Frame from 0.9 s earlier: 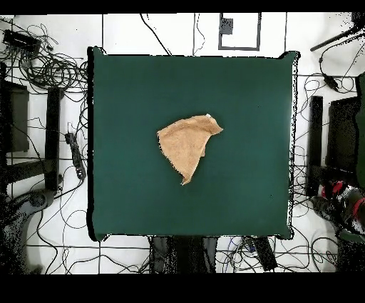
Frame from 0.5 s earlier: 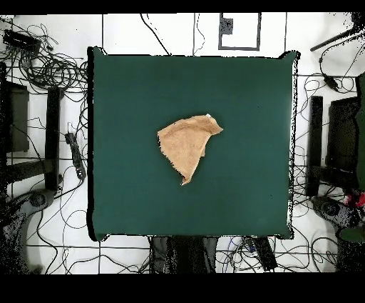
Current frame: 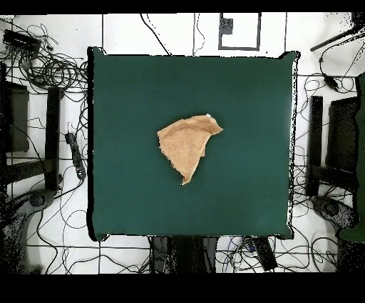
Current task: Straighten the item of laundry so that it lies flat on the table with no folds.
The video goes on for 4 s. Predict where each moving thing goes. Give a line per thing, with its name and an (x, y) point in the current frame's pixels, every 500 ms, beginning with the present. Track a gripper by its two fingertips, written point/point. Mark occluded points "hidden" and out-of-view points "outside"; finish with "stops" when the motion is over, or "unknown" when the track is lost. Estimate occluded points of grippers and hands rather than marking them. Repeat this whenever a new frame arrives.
gripper: outside (362, 214)/outside (348, 210)/(360, 216) (329, 212)/(341, 216) (319, 208)/(332, 211) (303, 205)/(316, 207) (288, 204)/(300, 205) (267, 201)/(279, 201) (255, 199)/(266, 198)

